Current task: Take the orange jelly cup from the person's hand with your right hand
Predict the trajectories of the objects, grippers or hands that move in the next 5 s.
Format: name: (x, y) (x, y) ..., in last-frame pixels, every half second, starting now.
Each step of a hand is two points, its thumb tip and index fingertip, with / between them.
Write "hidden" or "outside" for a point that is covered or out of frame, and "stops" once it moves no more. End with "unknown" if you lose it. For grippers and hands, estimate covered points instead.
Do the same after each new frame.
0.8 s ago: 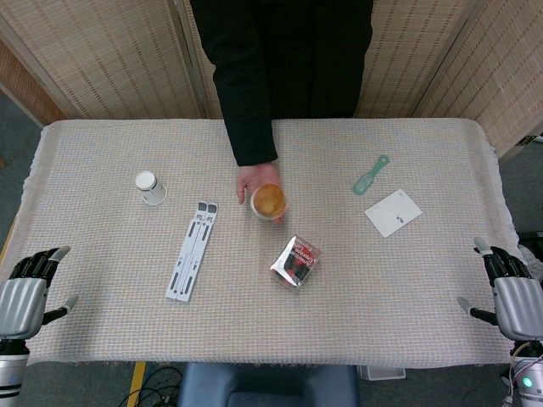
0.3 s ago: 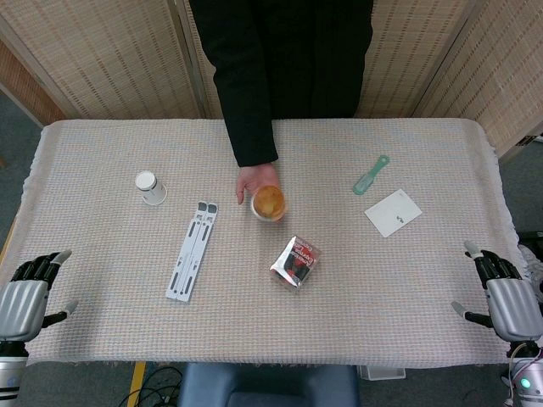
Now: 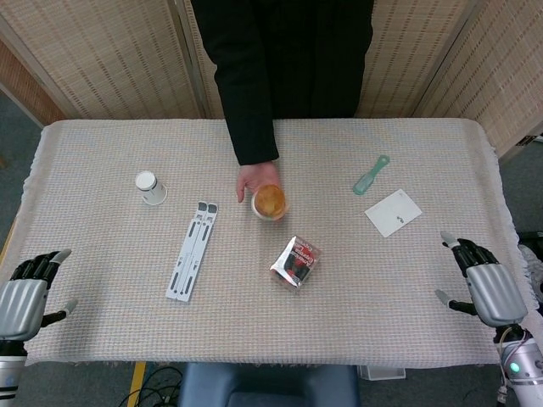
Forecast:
orange jelly cup: (270, 203) (270, 203) (270, 203) (270, 203) (267, 202) (277, 200) (321, 202) (329, 214) (326, 222) (321, 223) (321, 223)
left robot hand: (76, 300)/(70, 250) (71, 304)/(66, 253) (64, 308)/(56, 257) (57, 312)/(48, 264) (56, 315)/(48, 269) (58, 312)/(50, 266) (64, 311)/(59, 264) (65, 312)/(59, 266) (65, 312)/(60, 266) (65, 308)/(60, 262) (72, 301)/(66, 255)
right robot hand: (436, 291)/(441, 232) (364, 255)/(350, 200) (301, 230)/(276, 179) (274, 222)/(248, 179) (268, 219)/(249, 187) (266, 211)/(258, 184) (312, 214)/(305, 189) (321, 225)/(315, 201) (319, 233)/(307, 203) (329, 228)/(315, 185) (405, 242)/(398, 208)
person's hand: (240, 202)/(266, 217) (236, 201)/(266, 217) (233, 200)/(266, 217) (230, 198)/(266, 216) (227, 196)/(266, 215) (227, 197)/(266, 215) (227, 195)/(267, 215) stops

